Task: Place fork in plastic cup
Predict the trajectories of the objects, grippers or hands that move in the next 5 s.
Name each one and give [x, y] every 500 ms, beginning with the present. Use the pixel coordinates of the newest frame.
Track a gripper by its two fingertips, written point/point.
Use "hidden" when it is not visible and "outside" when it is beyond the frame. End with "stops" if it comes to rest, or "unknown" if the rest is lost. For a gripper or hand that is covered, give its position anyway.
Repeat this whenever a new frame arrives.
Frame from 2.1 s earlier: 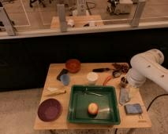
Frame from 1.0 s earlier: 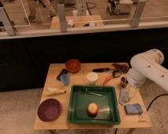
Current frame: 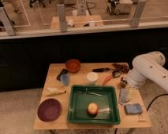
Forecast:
robot's right gripper: [128, 100]/[123, 81] [116, 106]/[110, 88] [106, 108]/[99, 90] [102, 106]/[98, 94] [99, 105]/[96, 93] [96, 104]/[93, 93] [94, 102]/[92, 91] [94, 101]/[92, 90] [93, 101]/[91, 91] [92, 97]/[92, 95] [92, 97]/[92, 96]

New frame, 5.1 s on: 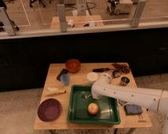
metal fork: [92, 95] [92, 95] [93, 95] [93, 95] [93, 94] [91, 92] [88, 89] [84, 87] [84, 85] [83, 83] [81, 80]
red-yellow apple: [93, 109] [93, 109] [93, 109] [93, 109] [93, 109] [93, 109] [93, 108] [93, 106] stops
robot's right gripper: [92, 97]/[92, 96] [92, 97]/[92, 96] [93, 97]/[92, 96] [94, 95]/[93, 94] [94, 95]/[93, 94] [91, 93]/[91, 92] [87, 91]/[86, 90] [81, 87]/[81, 87] [81, 87]/[81, 86] [82, 85]/[82, 84] [80, 81]/[80, 80]

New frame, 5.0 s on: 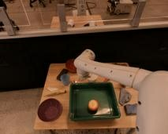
metal fork: [81, 80] [75, 77] [76, 76] [73, 75] [70, 75] [67, 76] [64, 77] [64, 77] [64, 77] [65, 77] [78, 80]
white paper cup: [92, 77] [86, 78] [87, 78] [87, 78] [85, 78] [85, 79] [84, 79] [84, 79] [84, 79] [84, 79] [94, 76]
blue plastic cup: [65, 80] [65, 80] [65, 80] [65, 80] [65, 80] [65, 80] [65, 80] [65, 80] [65, 80] [65, 80] [72, 81]
robot's right gripper: [80, 81]/[80, 80] [77, 77]/[76, 76] [77, 76]/[77, 75] [76, 76]/[75, 75] [72, 76]/[71, 75] [68, 78]/[67, 77] [66, 78]/[65, 78] [65, 79]/[64, 77] [67, 82]/[62, 73] [69, 83]/[62, 71] [70, 83]/[63, 70]

